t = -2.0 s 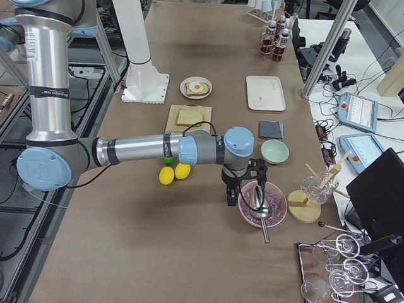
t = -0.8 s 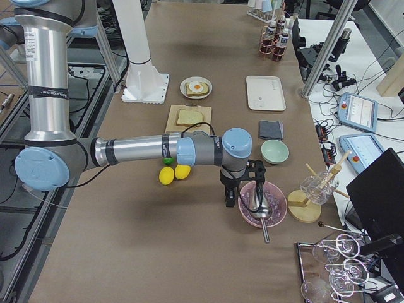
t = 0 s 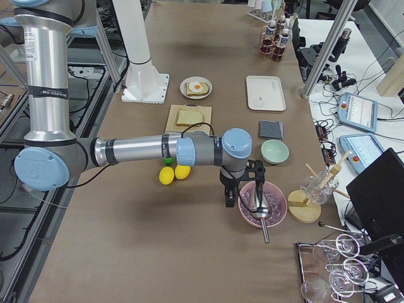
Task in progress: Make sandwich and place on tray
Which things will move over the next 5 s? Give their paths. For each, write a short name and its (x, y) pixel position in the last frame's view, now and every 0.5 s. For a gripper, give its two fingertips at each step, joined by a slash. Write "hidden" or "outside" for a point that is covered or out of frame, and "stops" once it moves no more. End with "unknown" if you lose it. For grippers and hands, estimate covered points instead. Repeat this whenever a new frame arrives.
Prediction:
robot's left gripper: outside/(229, 3) outside/(228, 4) (230, 0)/(227, 4) (230, 0)/(227, 4) outside/(226, 3) outside/(226, 3) outside/(226, 2) outside/(230, 2) (233, 11)/(230, 13) (233, 26)/(232, 27) (229, 41)/(228, 43)
robot's right gripper: (228, 182)/(228, 204) (227, 182)/(227, 203) (227, 182)/(227, 203) (227, 182)/(227, 203) (226, 182)/(227, 204) (225, 183)/(225, 205) (225, 182)/(226, 203) (230, 173)/(232, 195) (238, 155)/(240, 176) (239, 132)/(241, 150) (230, 114)/(229, 132)

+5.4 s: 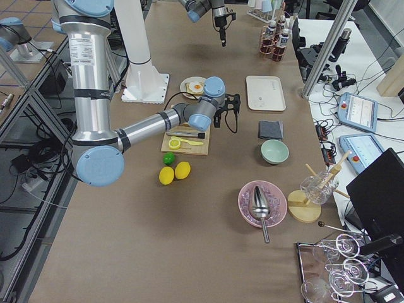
plain bread slice: hidden hidden hidden (190, 118) (190, 118) (190, 118) (190, 118) (191, 117) (194, 106) (194, 96) (194, 88)
robot's right gripper: (219, 108)/(219, 125) (205, 105)/(205, 120) (195, 108)/(196, 122) (192, 112)/(193, 123) (190, 114)/(190, 125) (189, 117)/(189, 127) (188, 120)/(189, 126) (189, 121)/(189, 121) (191, 105)/(191, 106) (192, 90)/(192, 91) (191, 83)/(191, 84)

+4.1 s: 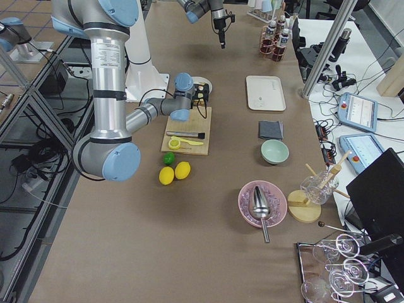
plain bread slice: (194, 102) (194, 94) (194, 86) (195, 83) stops
robot's left gripper: (224, 47)/(224, 50) (224, 48)/(224, 51) (224, 48)/(224, 51) (224, 49)/(224, 52) (225, 49)/(224, 53) (225, 50)/(225, 53) (222, 56)/(222, 58) (208, 68)/(208, 71) (201, 74)/(200, 77) (198, 79)/(198, 81) (199, 82)/(198, 83)
robot's right gripper: (193, 100)/(193, 101) (191, 87)/(191, 88) (191, 83)/(191, 84) (196, 87)/(196, 87) (197, 90)/(197, 91) (198, 82)/(198, 92) (205, 79)/(204, 93) (219, 85)/(217, 100) (223, 89)/(221, 104) stops

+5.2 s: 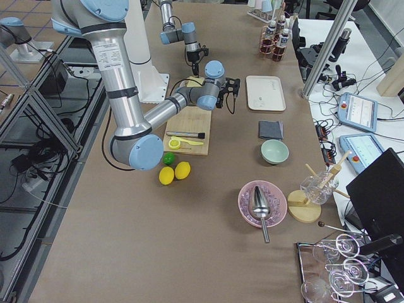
plain bread slice: (196, 83) (210, 80) (223, 78) (236, 76) (248, 79) (260, 81) (269, 84) (267, 87) stops
round white plate: (196, 88) (208, 86) (221, 84) (234, 83) (246, 85) (258, 88) (268, 90) (266, 93) stops
bread slice with fried egg: hidden hidden hidden (234, 83) (246, 85) (258, 88) (267, 91) (265, 94) stops
robot's left gripper: (198, 81)/(198, 81) (200, 78)/(200, 78) (212, 74)/(212, 74) (230, 74)/(230, 74) (245, 76)/(246, 76) (255, 80)/(255, 80) (258, 83)/(258, 83) (254, 85)/(257, 85) (255, 82)/(261, 82) (258, 72)/(264, 72) (251, 60)/(258, 60)
robot's right gripper: (224, 91)/(221, 106) (224, 91)/(221, 106) (224, 91)/(221, 106) (221, 95)/(218, 110) (219, 99)/(217, 114) stops

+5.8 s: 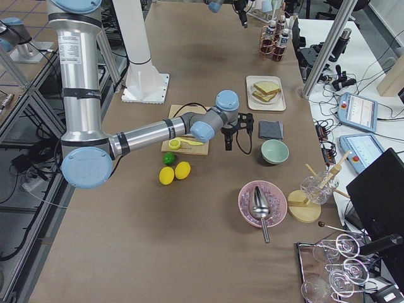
robot's left gripper: (244, 27)/(246, 29) (244, 7)/(244, 12) outside outside stops
robot's right gripper: (229, 132)/(229, 149) (225, 181)/(230, 201) (219, 214)/(221, 238) (218, 217)/(219, 242) (224, 211)/(223, 236) (229, 207)/(228, 231) stops

